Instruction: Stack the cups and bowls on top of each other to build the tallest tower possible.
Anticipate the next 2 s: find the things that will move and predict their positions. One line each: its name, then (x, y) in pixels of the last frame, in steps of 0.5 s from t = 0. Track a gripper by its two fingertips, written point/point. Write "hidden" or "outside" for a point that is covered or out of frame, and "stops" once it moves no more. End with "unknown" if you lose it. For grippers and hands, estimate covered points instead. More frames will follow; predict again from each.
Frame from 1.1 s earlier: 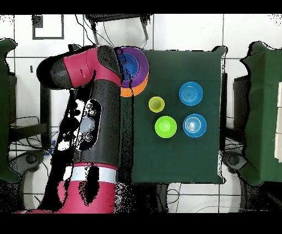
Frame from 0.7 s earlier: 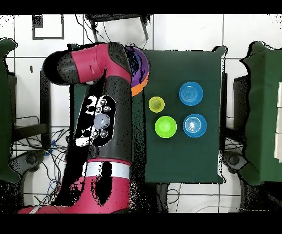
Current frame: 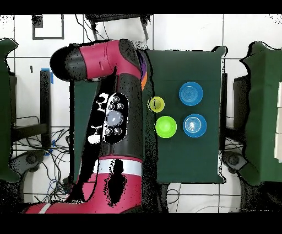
gripper: (116, 58)/(116, 58) (114, 59)/(114, 59) (114, 66)/(114, 66) (115, 68)/(115, 68) (117, 68)/(117, 68)

